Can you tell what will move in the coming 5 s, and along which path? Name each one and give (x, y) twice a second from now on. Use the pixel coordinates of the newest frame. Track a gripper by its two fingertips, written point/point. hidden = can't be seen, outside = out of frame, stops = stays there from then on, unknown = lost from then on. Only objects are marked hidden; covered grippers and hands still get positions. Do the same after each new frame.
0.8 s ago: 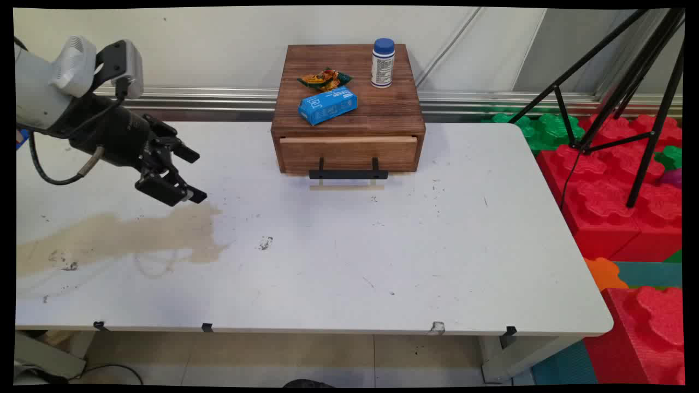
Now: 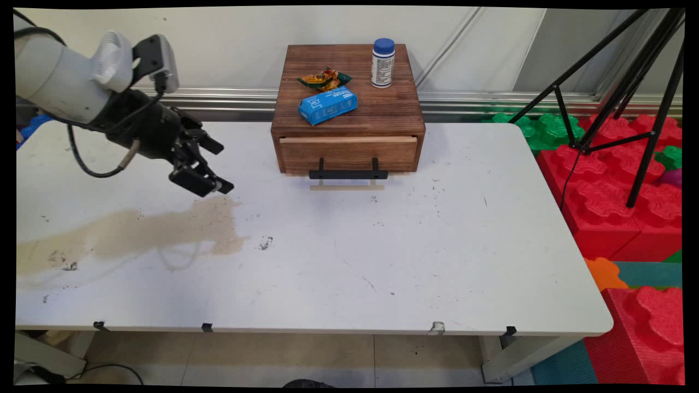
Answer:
black robot gripper: (222, 148)/(232, 188) (244, 148)/(254, 186) (265, 147)/(277, 184) (284, 148)/(296, 185) (303, 150)/(314, 186) (321, 151)/(332, 187) (331, 156)/(341, 191) (339, 160)/(349, 195) (342, 165)/(352, 199) (344, 173)/(354, 207) (346, 180)/(356, 215)

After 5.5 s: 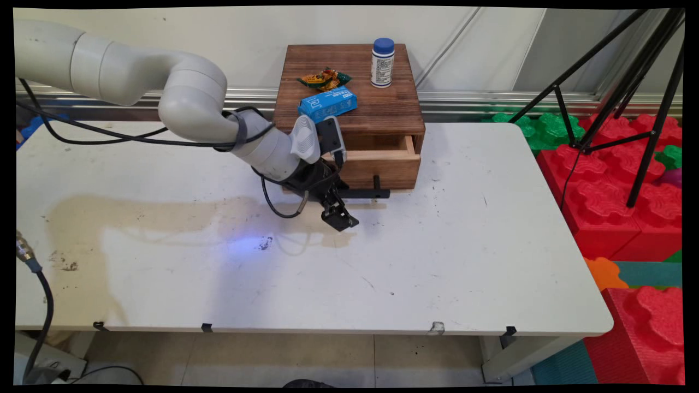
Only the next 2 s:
wooden drawer with black handle: (349, 131) (350, 142) (351, 153) (352, 164) (353, 176)
black robot gripper: (347, 188)/(357, 223) (348, 201)/(358, 237) (349, 215)/(359, 252) (349, 230)/(358, 268) (347, 245)/(357, 285)

